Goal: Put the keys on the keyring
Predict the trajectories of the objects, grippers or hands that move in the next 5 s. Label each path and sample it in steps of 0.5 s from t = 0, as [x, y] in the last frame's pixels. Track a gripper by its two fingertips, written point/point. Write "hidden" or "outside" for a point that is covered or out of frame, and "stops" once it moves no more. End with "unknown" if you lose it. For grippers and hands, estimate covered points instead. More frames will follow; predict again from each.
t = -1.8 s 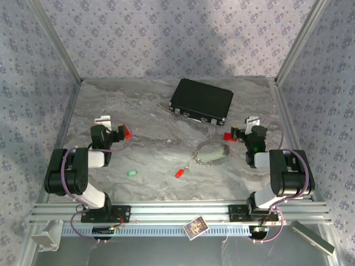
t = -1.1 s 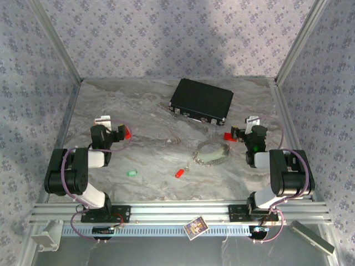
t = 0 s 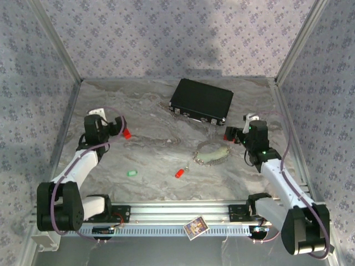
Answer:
robot's left gripper: [103, 124]/[121, 119] [138, 135]/[156, 135] [140, 142]/[157, 139] [135, 142]/[152, 138] [133, 141]/[151, 137] [132, 141]/[150, 137] [130, 140]/[147, 136] [128, 141]/[145, 137] stops
robot's right gripper: [230, 128]/[246, 130] [210, 156]/[223, 157] [196, 151]/[206, 151] [192, 152]/[202, 152] [186, 153]/[196, 153] [190, 151]/[200, 149] [188, 149]/[194, 143] [187, 149]/[192, 145] [190, 148]/[195, 145] [193, 149]/[197, 147] [195, 148]/[197, 147]

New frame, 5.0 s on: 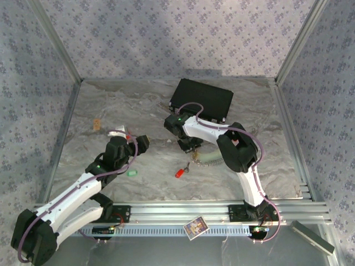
large metal keyring with small rings: [210, 154] [210, 153] [211, 149] [197, 129] [184, 118] [181, 125] [180, 134] [174, 142] [171, 147] stops
robot's left gripper: [128, 142]/[145, 137] [128, 142]/[145, 137] [129, 141]/[145, 137] [134, 126]/[148, 126] [131, 105]/[145, 108] [147, 111]/[155, 117] [158, 124]/[163, 131] [163, 131]/[166, 138] [165, 135]/[167, 140] [167, 138]/[168, 143] [168, 140]/[169, 143]
robot's right gripper: [195, 148]/[197, 147] [196, 148]/[196, 148] [197, 141]/[197, 141] [198, 119]/[198, 119] [189, 105]/[189, 105] [183, 111]/[183, 111] [178, 125]/[178, 125] [175, 134]/[175, 134] [172, 138]/[172, 138] [170, 141]/[170, 141] [169, 141]/[169, 141]

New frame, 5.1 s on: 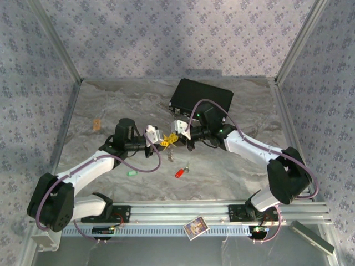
robot's left gripper: [168, 141]/[169, 143] [169, 143]/[169, 143] [169, 146]/[169, 146] [170, 147]/[170, 147] [170, 145]/[170, 147] [170, 145]/[170, 145] [169, 143]/[169, 143] [167, 141]/[167, 141] [164, 140]/[164, 140] stops
robot's right gripper: [169, 141]/[169, 141] [175, 138]/[176, 132] [174, 147]/[174, 142] [173, 148]/[173, 145] [172, 146]/[172, 146] [173, 146]/[173, 141] [188, 151]/[191, 146] [194, 167]/[199, 164] [187, 166]/[192, 164] [184, 167]/[188, 164] [182, 170]/[186, 168]

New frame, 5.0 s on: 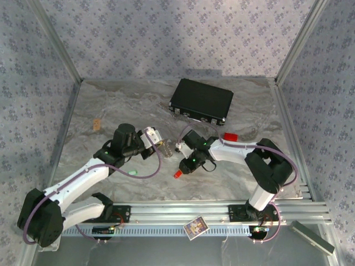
large metal keyring with small rings: [165, 147] [165, 147] [165, 147] [165, 147] [165, 148] [166, 151] [168, 154] stops
key with red tag: [181, 171] [180, 171] [180, 172] hidden hidden [185, 146] [178, 146] [175, 148] [173, 150] stops
robot's left gripper: [161, 140]/[161, 140] [161, 140]/[161, 140] [161, 140]/[161, 140] [160, 140]/[160, 140] [161, 140]/[161, 140] [163, 142]/[163, 142] [166, 147]/[166, 148] stops
robot's right gripper: [182, 170]/[186, 168] [183, 171]/[183, 171] [183, 171]/[183, 171] [184, 169]/[184, 169] [193, 149]/[193, 149] [188, 140]/[188, 140] [177, 145]/[177, 145] [172, 149]/[172, 149] [172, 148]/[172, 148] [171, 148]/[171, 147] [173, 145]/[173, 145]

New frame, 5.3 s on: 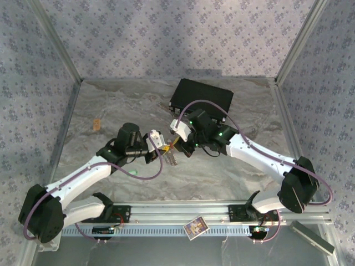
large metal keyring with small rings: [170, 154] [173, 152] [175, 153] [175, 155] [176, 156] [176, 158] [177, 157] [177, 156] [176, 156] [175, 157] [174, 158]
key with red tag: [171, 146] [173, 146] [176, 148] [177, 151] [178, 153] [178, 156] [178, 155] [178, 154] [179, 155] [179, 156] [179, 158]
robot's left gripper: [168, 147]/[168, 148] [170, 144]/[170, 144] [173, 146]/[173, 146] [175, 148]/[175, 148] [173, 144]/[174, 150] [173, 149]/[174, 152] stops
robot's right gripper: [174, 145]/[175, 144] [176, 144]/[180, 138] [181, 147]/[183, 140] [177, 149]/[177, 146] [176, 150]/[176, 150] [176, 152]/[176, 152] [179, 155]/[179, 147] [180, 154]/[181, 148] stops

